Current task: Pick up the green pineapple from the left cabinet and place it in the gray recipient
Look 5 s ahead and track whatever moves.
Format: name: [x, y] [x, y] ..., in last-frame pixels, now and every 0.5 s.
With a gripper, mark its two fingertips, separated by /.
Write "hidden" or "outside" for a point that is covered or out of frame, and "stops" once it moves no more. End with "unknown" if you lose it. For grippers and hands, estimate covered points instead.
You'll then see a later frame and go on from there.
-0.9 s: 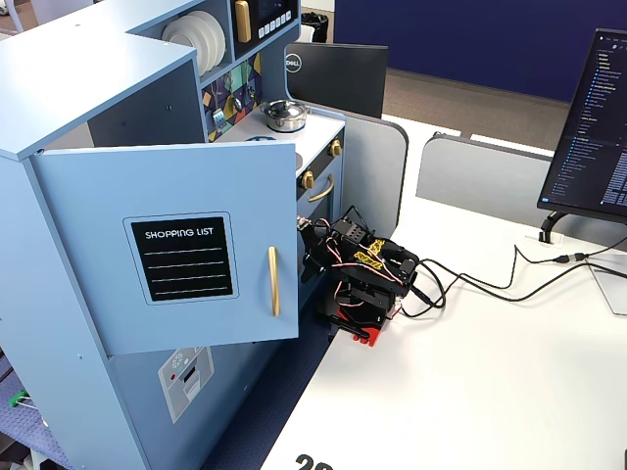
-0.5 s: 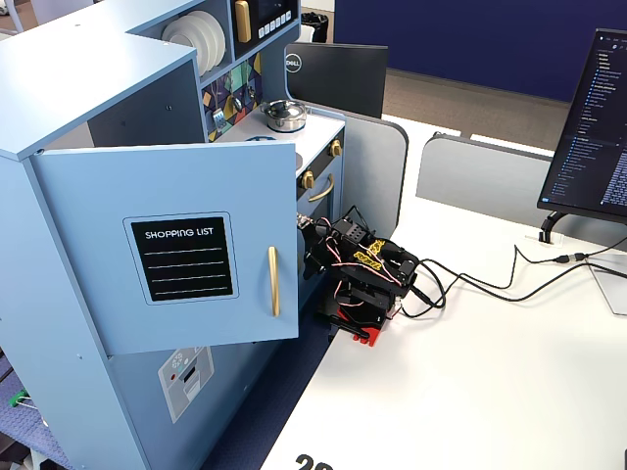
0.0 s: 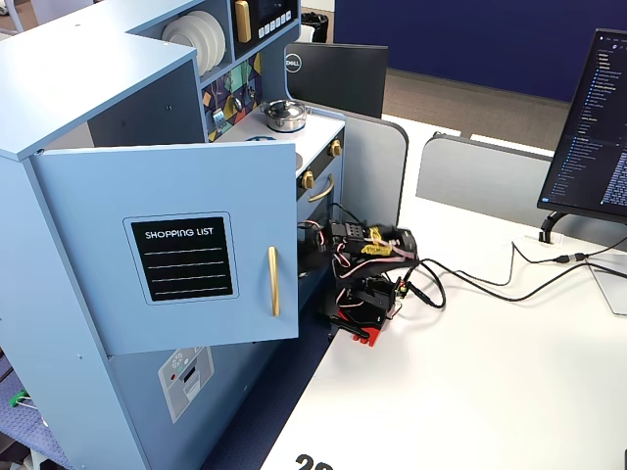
black robot gripper: [251, 266]/[253, 273] [238, 256]/[241, 272] [225, 245]/[230, 271] [212, 246]/[217, 267] [204, 250]/[208, 264] [205, 249]/[209, 263] [230, 204]/[229, 217] [261, 149]/[253, 160] [251, 151]/[242, 169] [241, 152]/[231, 178] [247, 192]/[241, 212]

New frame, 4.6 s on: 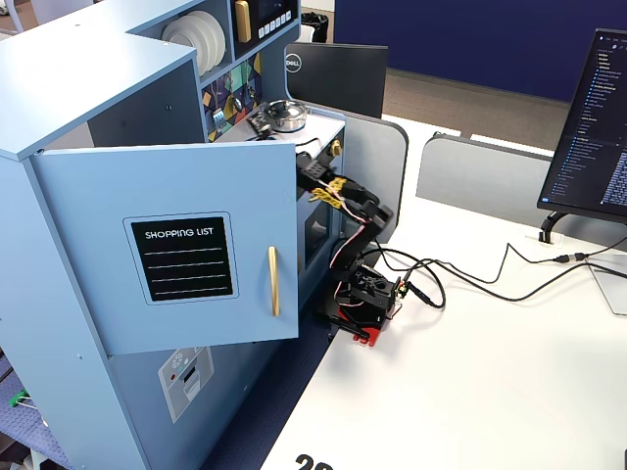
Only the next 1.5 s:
black robot gripper: [239, 153]/[229, 180] [248, 202]/[244, 220] [258, 251]/[259, 260] [269, 268]/[272, 274]

